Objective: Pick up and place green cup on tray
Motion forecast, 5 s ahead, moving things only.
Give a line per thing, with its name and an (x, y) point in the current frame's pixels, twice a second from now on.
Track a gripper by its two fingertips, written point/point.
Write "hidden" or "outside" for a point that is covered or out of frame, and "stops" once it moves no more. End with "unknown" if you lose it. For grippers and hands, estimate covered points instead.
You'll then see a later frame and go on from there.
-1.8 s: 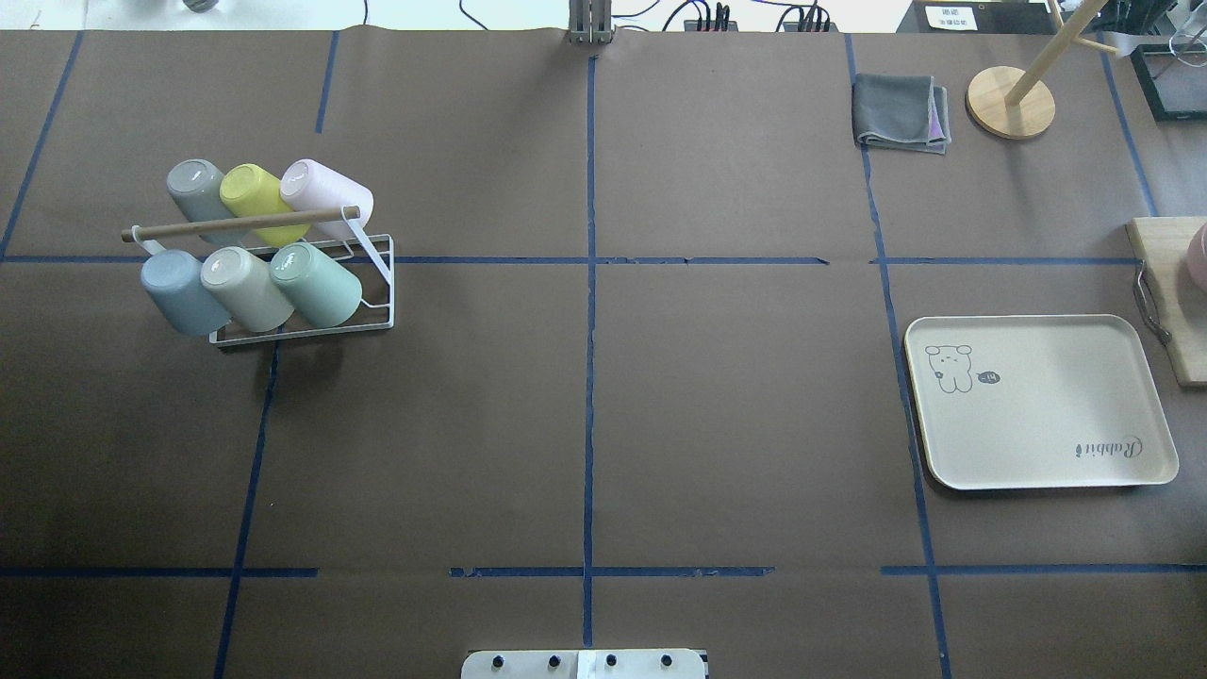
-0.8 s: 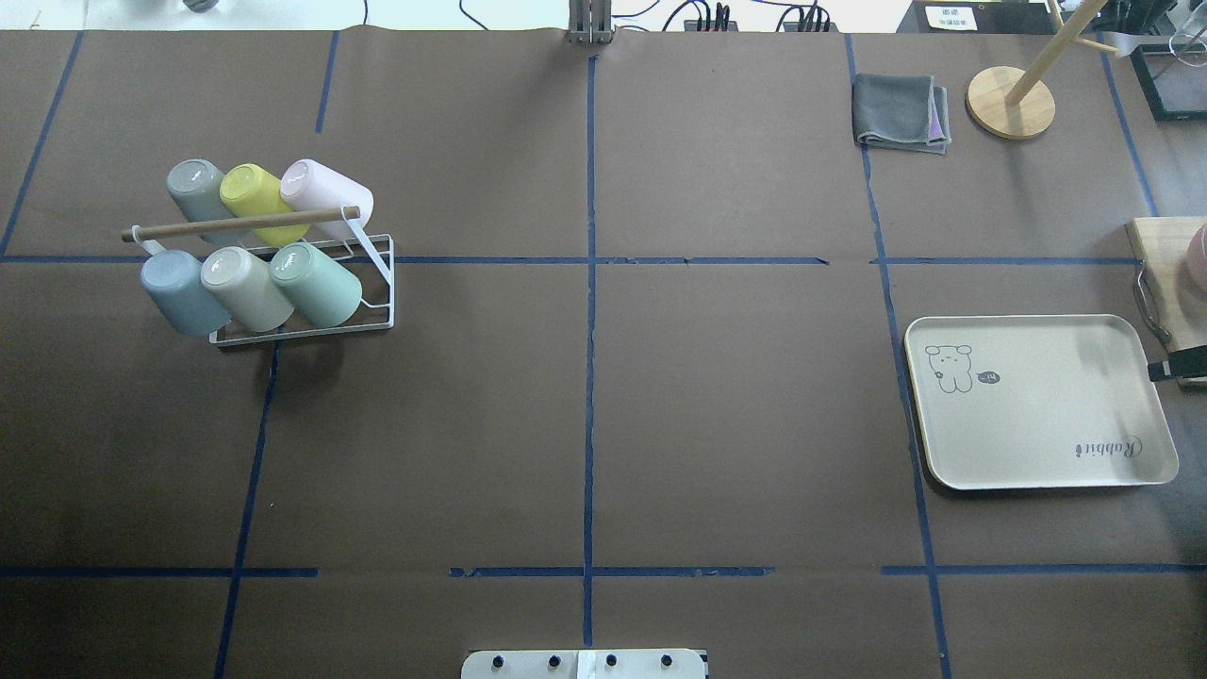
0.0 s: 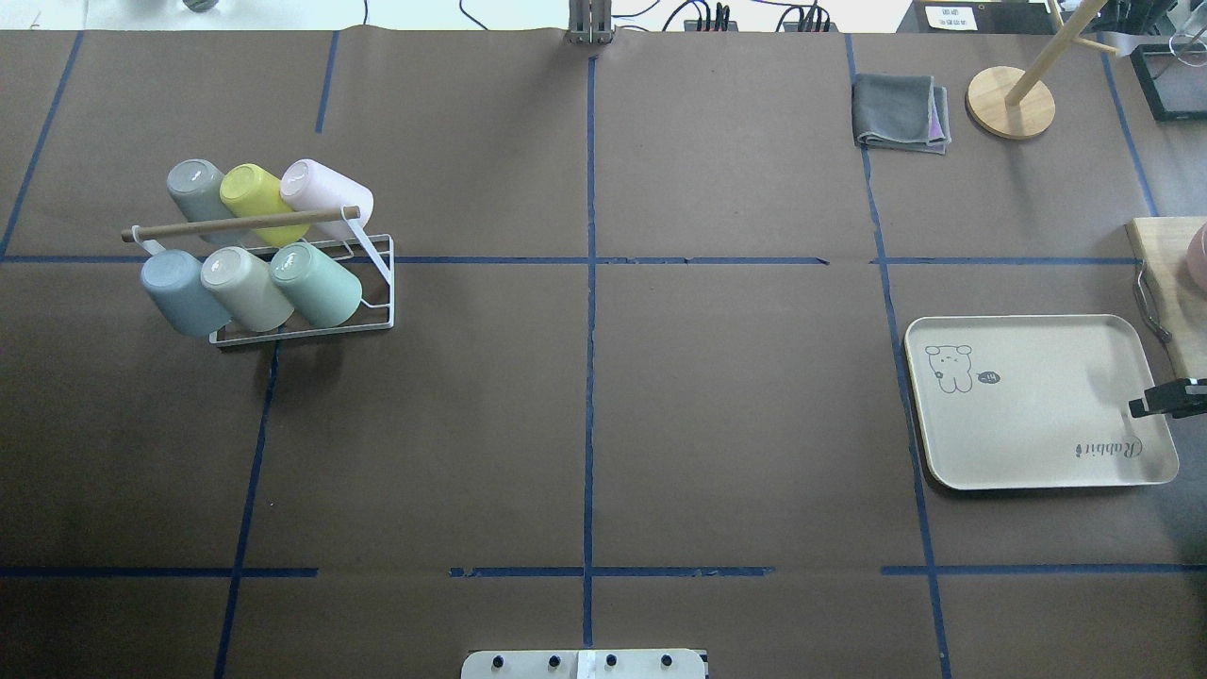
cream rectangular tray: (1039, 402) (1040, 402) (1044, 400) (1036, 403) (992, 383) (889, 322) (722, 279) (666, 318) (610, 357) (587, 376) (592, 377)
robot's right gripper: (1127, 408)/(1165, 409) (1134, 414)/(1158, 414) (1142, 416)/(1154, 416) (1143, 416)/(1148, 416) (1113, 399)/(1116, 399) (1015, 339)/(1018, 340) (831, 296)/(835, 297) (711, 353)/(715, 353) (699, 380)/(702, 380) (706, 383)/(709, 383) (703, 384)/(720, 384)

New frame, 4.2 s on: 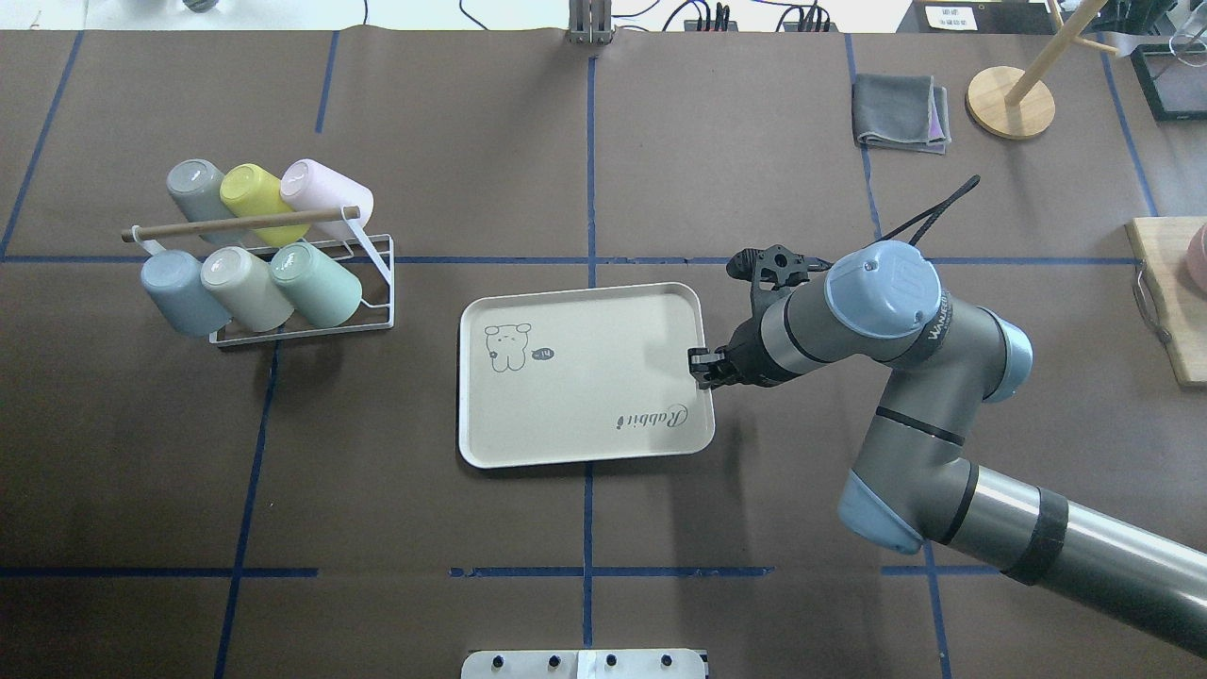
robot's left gripper: outside outside outside outside outside outside outside outside outside (64, 47)/(118, 122) (233, 117)/(265, 205)
robot's right gripper: (701, 383)/(704, 383) (710, 383)/(713, 383) (695, 377)/(735, 379) (739, 299)/(810, 304) (930, 203)/(1003, 189) (1183, 233)/outside outside outside stops

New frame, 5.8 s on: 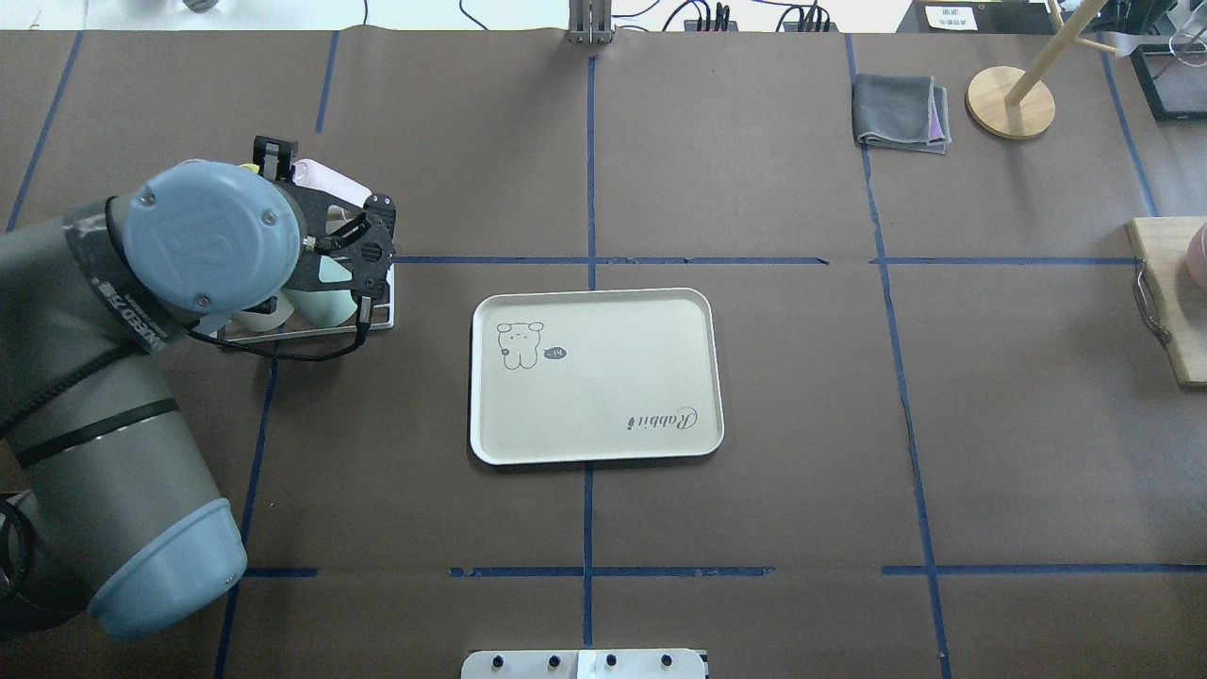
green cup: (315, 283) hidden (315, 283) (315, 283) (315, 283) (315, 283) (315, 280) (313, 274) (310, 268) (306, 261) (297, 248)
robot's left gripper: (280, 191)/(254, 275) (298, 227)/(248, 300) (313, 245)/(259, 312) (328, 265)/(271, 326) (341, 269)/(286, 326) (351, 269)/(299, 323) (355, 265)/(305, 318) (353, 261)/(304, 313) (342, 260)/(307, 299) (338, 252)/(306, 288) (331, 237)/(298, 275)

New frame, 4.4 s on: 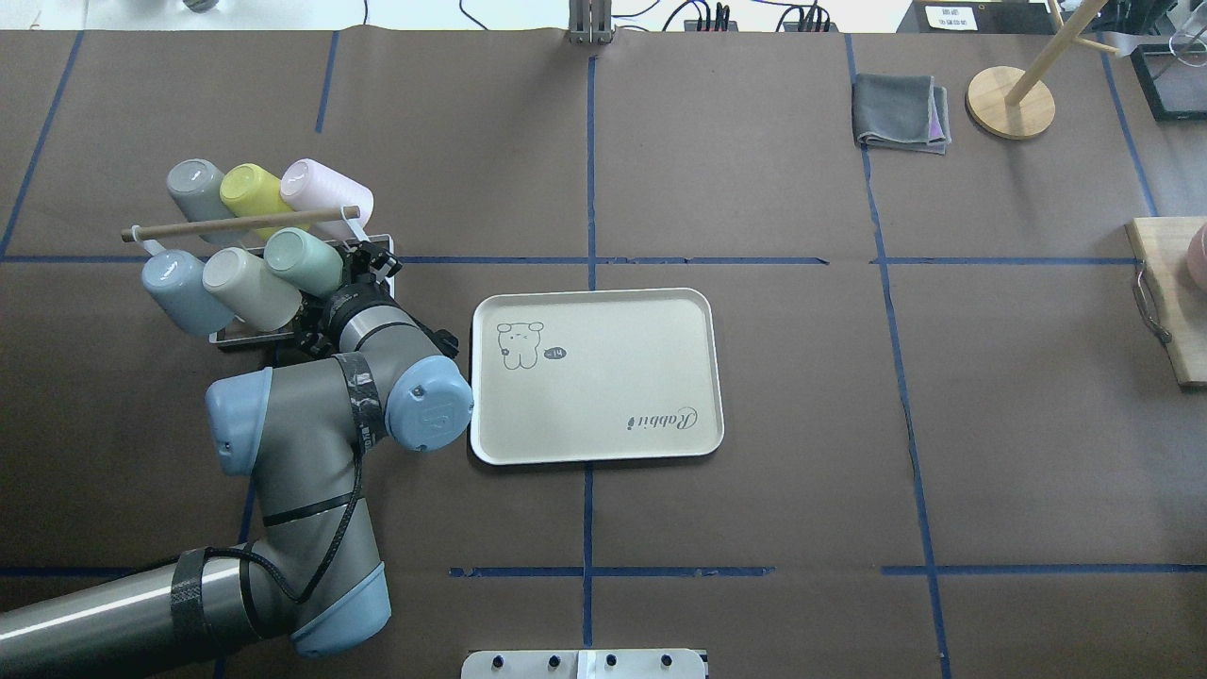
green cup: (307, 264) (301, 251) (282, 240) (258, 229) (267, 228) (277, 228) hidden (537, 234) (536, 264) (544, 304) (572, 329)
robot's left gripper: (339, 256)/(307, 291) (333, 240)/(301, 277) (317, 231)/(283, 270) (303, 223)/(268, 264) (287, 202)/(258, 253) (347, 205)/(354, 265) (431, 209)/(465, 262) (520, 203)/(563, 239) (528, 230)/(566, 260) (539, 288)/(572, 318) (578, 308)/(613, 339)

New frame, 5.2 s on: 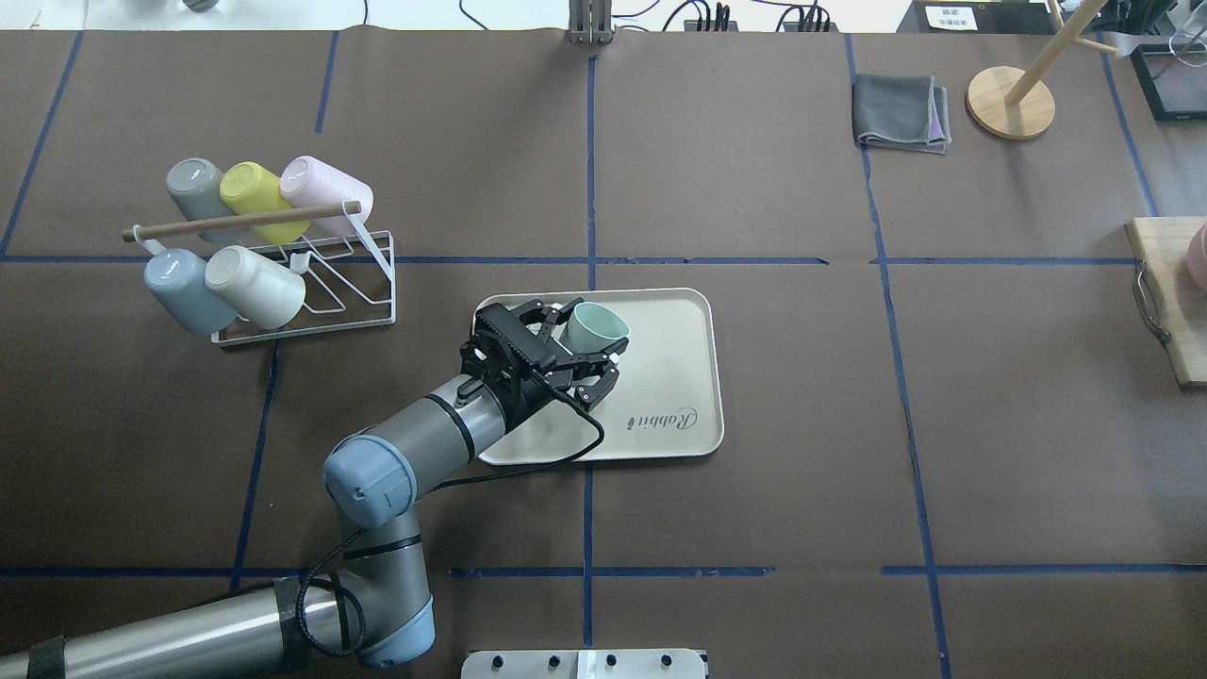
robot's left gripper: (584, 307)/(621, 340) (582, 304)/(623, 342) (577, 303)/(617, 343) (575, 302)/(616, 343) (573, 301)/(615, 343) (573, 301)/(615, 343) (562, 304)/(605, 347) (559, 303)/(604, 348) (553, 287)/(603, 338) (546, 260)/(597, 319) (501, 233)/(555, 301)

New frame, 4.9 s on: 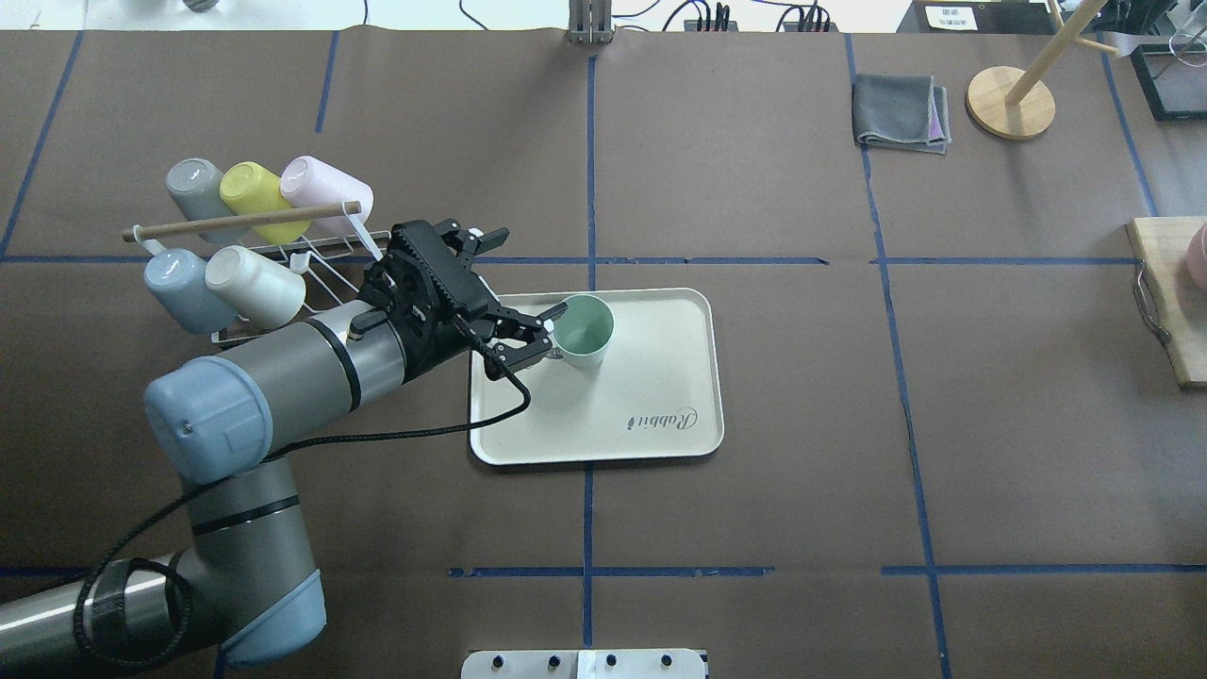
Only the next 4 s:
robot's left gripper: (511, 239)/(564, 305) (396, 184)/(451, 261) (179, 127)/(229, 208) outside outside outside outside stops

